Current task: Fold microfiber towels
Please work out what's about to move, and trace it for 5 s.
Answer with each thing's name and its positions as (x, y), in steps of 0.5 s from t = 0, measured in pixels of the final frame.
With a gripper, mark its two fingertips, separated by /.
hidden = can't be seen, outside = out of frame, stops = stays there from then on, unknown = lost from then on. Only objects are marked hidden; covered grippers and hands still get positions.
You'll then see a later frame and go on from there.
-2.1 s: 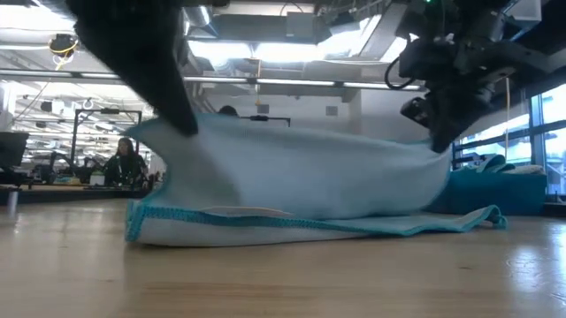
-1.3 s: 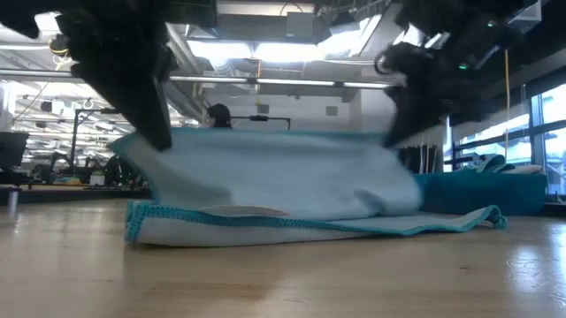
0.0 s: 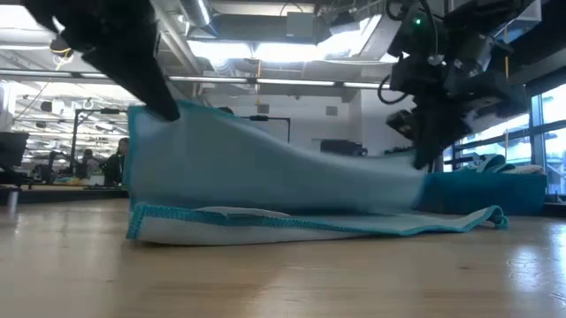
white microfiber towel with teal trim: (276, 188) (275, 204) (277, 209) (279, 208) (279, 208) (279, 208) (279, 208) (281, 208) stops
robot's left gripper: (174, 121)/(174, 121) (169, 143)/(169, 143) (167, 176)/(167, 176) (173, 173)/(173, 173) (173, 173)/(173, 173) (173, 173)/(173, 173) (172, 172)/(172, 172) (172, 172)/(172, 172) (171, 172)/(171, 172) (168, 174)/(168, 174) (166, 175)/(166, 175)
robot's right gripper: (412, 166)/(411, 166) (454, 183)/(451, 183) (466, 200)/(464, 201) (449, 193)/(435, 196) (464, 190)/(445, 200) (449, 196)/(432, 203) (455, 206)/(449, 208) (466, 193)/(446, 204) (480, 204)/(454, 217) (466, 212)/(454, 214) (468, 206)/(467, 207)

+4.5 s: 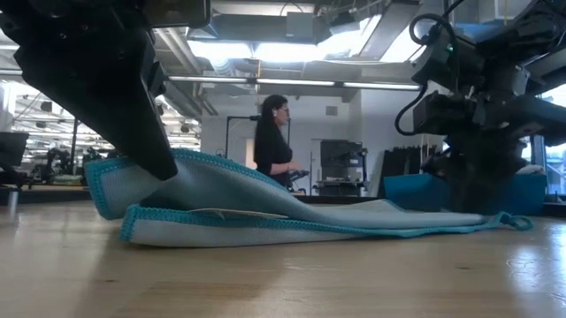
white microfiber towel with teal trim: (283, 208) (284, 208) (285, 208) (285, 208) (282, 206) (281, 205) (279, 205) (277, 207) (279, 214) (283, 220) (283, 220)
robot's left gripper: (168, 174)/(168, 174) (166, 175)/(166, 175) (163, 176)/(163, 176) (164, 176)/(164, 176) (163, 176)/(163, 176) (187, 165)/(187, 165) (186, 163)/(186, 163) (173, 171)/(173, 171) (158, 197)/(144, 187) (145, 131)/(134, 136) (145, 169)/(135, 178)
robot's right gripper: (466, 212)/(454, 214) (468, 206)/(467, 207) (489, 196)/(470, 208) (487, 206)/(467, 214) (471, 210)/(469, 210) (455, 174)/(455, 174) (502, 211)/(498, 211) (506, 208)/(483, 212) (513, 207)/(487, 212) (488, 155)/(463, 163) (419, 59)/(394, 75)

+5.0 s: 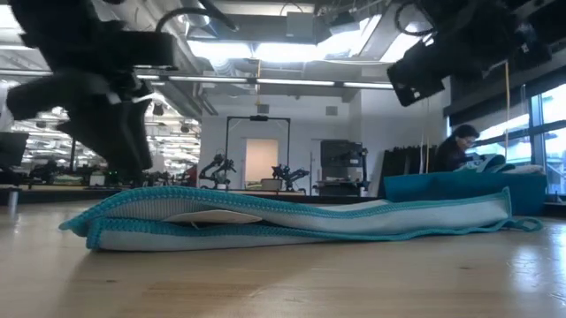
white microfiber towel with teal trim: (283, 220) (283, 220) (290, 222) (296, 224) (286, 222) (206, 227) (159, 231) (164, 235) stops
robot's left gripper: (145, 169)/(135, 178) (185, 176)/(178, 180) (151, 180)/(139, 182) (162, 227)/(157, 233) (185, 210)/(183, 204) (217, 196)/(225, 185) (226, 173)/(231, 159) (230, 14)/outside (41, 106)/outside outside (8, 188)/outside
robot's right gripper: (419, 59)/(394, 75) (369, 172)/(366, 176) (360, 208)/(364, 208) (372, 218)/(377, 217) (344, 211)/(348, 210) (269, 212)/(270, 207) (210, 215)/(212, 211) (223, 185)/(220, 185) (333, 112)/(305, 120) (304, 42)/(287, 55) outside

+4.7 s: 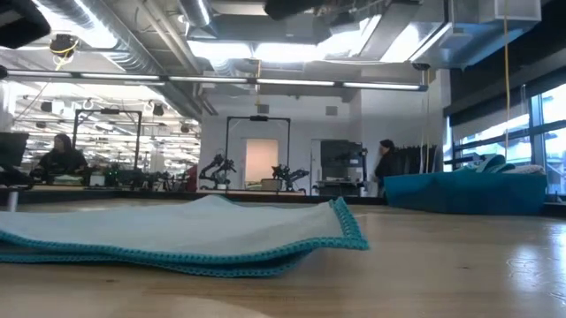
white microfiber towel with teal trim: (164, 235) (165, 235) (169, 236) (172, 235) (166, 231) (161, 229) (179, 221) (208, 210) (235, 192) (244, 161) (234, 161)
robot's left gripper: outside (43, 180)/outside (13, 202)/outside (82, 190)/(16, 238) (79, 145)/(30, 195) (75, 147)/(18, 197) (2, 191)/outside (10, 172)/(9, 172) (148, 63)/(148, 63) (185, 43)/(185, 43) (186, 17)/(186, 17)
robot's right gripper: outside/(271, 10) (232, 14)/(238, 37) (249, 131)/(250, 131) (260, 172)/(258, 157) (264, 176)/(265, 162) (265, 175)/(265, 161) (273, 174)/(271, 160) (303, 196)/(291, 178) (321, 138)/(306, 132) (329, 194)/(320, 174) (292, 214)/(297, 173)

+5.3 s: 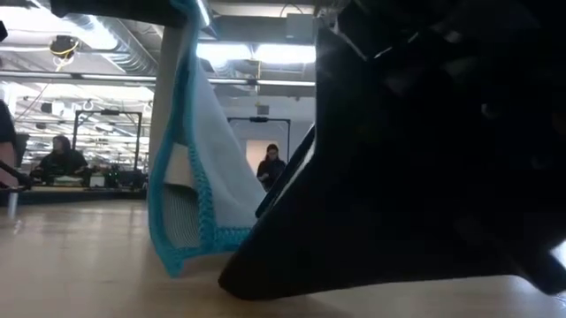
white microfiber towel with teal trim: (221, 168) (215, 165) (208, 171) (211, 188) (212, 195) (211, 196) (213, 196) (228, 198) stops
robot's left gripper: (186, 18)/(186, 18) (181, 15)/(181, 15) (208, 52)/(208, 52) (199, 157)/(199, 157) (194, 154)/(194, 154) (192, 154)/(192, 154) (180, 162)/(180, 162) (180, 155)/(180, 155) (187, 173)/(187, 173) (182, 186)/(180, 193) (175, 153)/(171, 158)
robot's right gripper: (232, 284)/(261, 219) (230, 261)/(260, 204) (202, 153)/(243, 128) (232, 125)/(261, 101) (217, 192)/(239, 161) (203, 201)/(214, 183) (197, 192)/(198, 191) (292, 205)/(294, 204) (277, 220)/(280, 219) (283, 228)/(287, 227) (284, 229)/(288, 228)

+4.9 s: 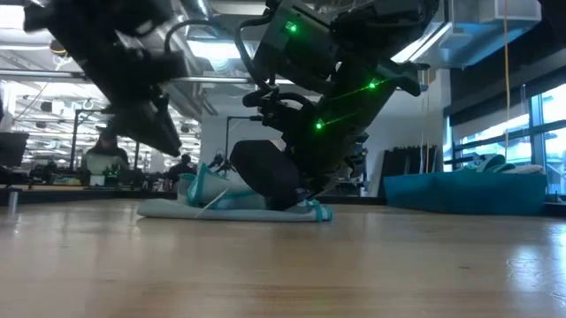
white microfiber towel with teal trim: (232, 201) (225, 200) (219, 200) (212, 200) (206, 203) (200, 208) stops
robot's left gripper: (180, 146)/(179, 155) (155, 185)/(141, 192) (153, 207)/(141, 218) (104, 214)/(78, 229) (96, 210)/(69, 226) stops
robot's right gripper: (284, 229)/(288, 228) (282, 228)/(286, 226) (283, 216)/(289, 212) (249, 162)/(262, 147) (223, 187)/(225, 163) (209, 206)/(199, 178) (226, 167)/(210, 150) (229, 216)/(208, 191) (219, 207)/(201, 180) (216, 200)/(199, 177) (210, 196)/(195, 175)

